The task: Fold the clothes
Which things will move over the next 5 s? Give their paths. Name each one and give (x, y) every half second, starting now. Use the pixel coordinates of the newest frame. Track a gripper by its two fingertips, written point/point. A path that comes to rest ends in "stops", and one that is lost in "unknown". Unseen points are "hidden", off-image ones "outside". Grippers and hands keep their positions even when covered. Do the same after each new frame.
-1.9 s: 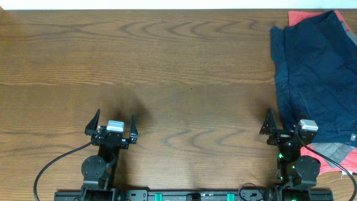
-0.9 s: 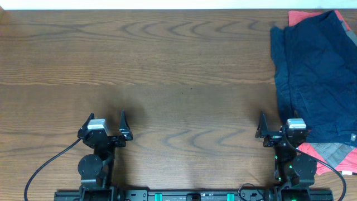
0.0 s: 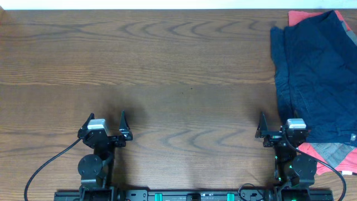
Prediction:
navy blue shorts: (320, 81) (320, 81) (320, 81) (320, 81) (320, 81) (320, 81) (320, 81) (320, 81) (320, 81) (303, 83) (275, 86)
robot's left gripper: (95, 115)/(123, 112) (96, 115)/(124, 113) (99, 112)/(127, 111) (99, 106)/(128, 102) stops
robot's right gripper: (262, 112)/(293, 111) (262, 111)/(292, 112) (264, 102)/(294, 105) (261, 75)/(292, 75) (287, 68)/(309, 71) (296, 79)/(305, 81) (292, 78)/(305, 81) (287, 76)/(300, 79) (294, 80)/(298, 81) (295, 77)/(295, 77) (203, 72)/(204, 71)

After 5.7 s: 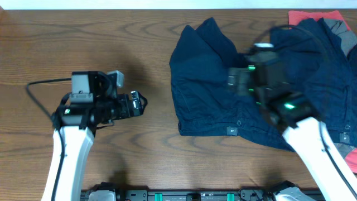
navy blue shorts: (235, 91) (235, 91) (235, 91) (230, 94) (172, 100) (172, 100) (172, 99) (161, 90) (153, 87) stops
robot's left gripper: (123, 107)/(147, 102) (159, 121)/(180, 115) (183, 126)/(199, 122) (171, 128)/(171, 128) (87, 108)/(103, 88) (135, 144)/(157, 131) (149, 137)/(160, 130) (128, 113)/(130, 112) (107, 147)/(130, 129) (117, 157)/(132, 134) (126, 161)/(136, 138)
robot's right gripper: (234, 72)/(265, 72) (255, 83)/(288, 86) (262, 85)/(281, 87) (265, 86)/(280, 87) (257, 89)/(279, 92) (255, 102)/(281, 112) (245, 111)/(267, 120) (242, 111)/(265, 121) (240, 108)/(266, 112) (237, 110)/(265, 111) (238, 113)/(257, 133)

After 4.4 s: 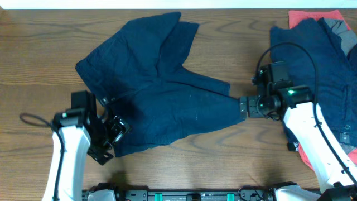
navy blue shorts: (153, 87) (153, 87) (153, 87) (153, 88) (152, 94) (156, 99) (164, 96) (169, 90) (163, 84) (157, 84) (157, 84)
robot's left gripper: (113, 155)/(131, 132) (128, 161)/(138, 138) (122, 156)/(128, 139) (123, 149)/(123, 148) (124, 158)/(124, 158) (129, 162)/(130, 162) (126, 152)/(127, 152) (110, 114)/(111, 113) (97, 102)/(97, 102) (86, 102)/(95, 85) (94, 93)/(108, 80)
robot's right gripper: (241, 109)/(269, 108) (238, 109)/(260, 128) (237, 120)/(251, 139) (236, 119)/(249, 137) (236, 119)/(239, 122) (255, 119)/(255, 119) (270, 81)/(270, 81) (235, 34)/(235, 34) (200, 22)/(201, 22) (190, 42)/(213, 41) (208, 63)/(226, 63)

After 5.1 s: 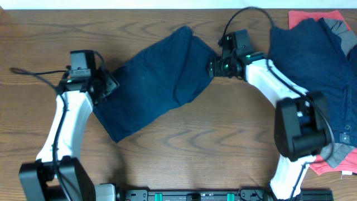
navy blue shorts: (157, 84) (156, 84) (167, 96) (178, 102) (179, 102) (181, 104) (177, 110) (164, 120) (165, 121) (176, 119) (187, 117)
robot's left gripper: (98, 94)/(112, 82) (107, 105)/(121, 95) (110, 112)/(124, 103) (99, 114)/(124, 101) (111, 124)/(133, 111) (127, 125)/(128, 125) (121, 124)/(121, 124) (119, 107)/(119, 107) (122, 106)/(123, 105) (138, 105)/(139, 104) (167, 98)/(168, 98)
robot's right gripper: (207, 68)/(224, 68) (196, 58)/(208, 57) (220, 85)/(220, 85) (232, 80)/(255, 85) (224, 78)/(245, 76) (220, 82)/(232, 79) (204, 93)/(204, 93) (147, 132)/(147, 132) (179, 117)/(179, 117) (218, 111)/(218, 111) (219, 115)/(219, 115)

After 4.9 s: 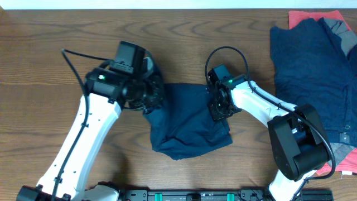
navy blue shorts: (187, 117) (191, 118) (193, 120) (193, 121) (192, 121) (191, 122) (193, 114) (194, 112) (194, 112) (188, 104) (121, 55)
robot's left gripper: (162, 98)/(163, 98) (194, 102)/(197, 101) (182, 97)/(198, 93) (157, 87)/(176, 83) (160, 97)/(177, 95) (150, 123)/(167, 119) (153, 123)/(171, 117) (144, 74)/(169, 76) (162, 92)/(181, 93) (174, 96)/(175, 96) (91, 55)/(92, 55)
robot's right gripper: (219, 115)/(219, 115) (219, 115)/(219, 115) (227, 121)/(228, 121) (229, 95)/(229, 95) (208, 135)/(210, 135) (213, 133)/(217, 133) (212, 103)/(223, 102) (214, 83)/(240, 77) (222, 92)/(250, 86) (224, 91)/(252, 85) (227, 94)/(256, 89)

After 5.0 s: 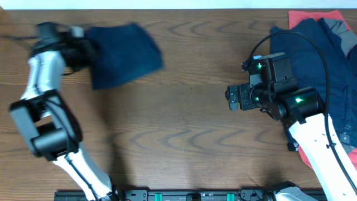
navy blue shorts: (121, 55) (65, 66) (67, 73) stops
robot's left gripper: (91, 55)/(92, 55) (39, 74)/(40, 73) (49, 101)/(59, 79) (47, 90)/(60, 67) (114, 86)/(142, 80) (104, 107)/(135, 104) (87, 124)/(122, 122) (86, 127)/(120, 125) stops
robot's right gripper: (227, 94)/(256, 89) (228, 94)/(257, 89) (229, 94)/(258, 89) (228, 92)/(256, 86) (226, 74)/(254, 71) (248, 96)/(279, 97) (262, 123)/(294, 126) (264, 135)/(296, 139) (266, 130)/(299, 133) (260, 117)/(295, 111) (255, 110)/(288, 104)

